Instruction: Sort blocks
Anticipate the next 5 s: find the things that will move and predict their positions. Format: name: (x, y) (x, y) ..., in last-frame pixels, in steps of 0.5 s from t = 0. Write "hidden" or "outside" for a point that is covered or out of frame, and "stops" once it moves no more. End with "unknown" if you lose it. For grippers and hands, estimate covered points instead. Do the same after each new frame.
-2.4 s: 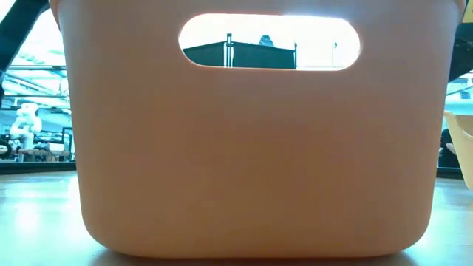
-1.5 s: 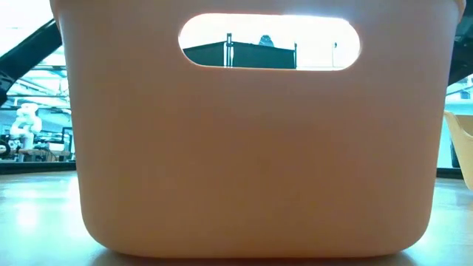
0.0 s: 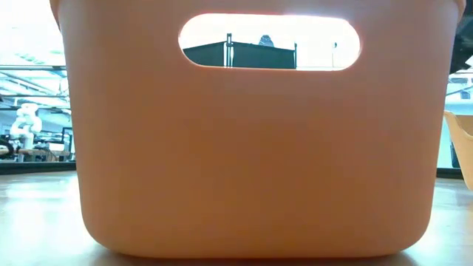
yellow block: hidden hidden (469, 9) (469, 7) (469, 5) (469, 5) (469, 4) (469, 4) (469, 12) (470, 24) (465, 22)

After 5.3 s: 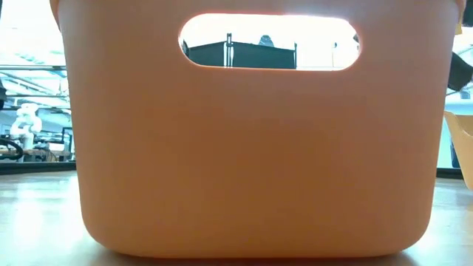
yellow block: (457, 24) (242, 52) hidden hidden hidden hidden hidden hidden hidden hidden hidden

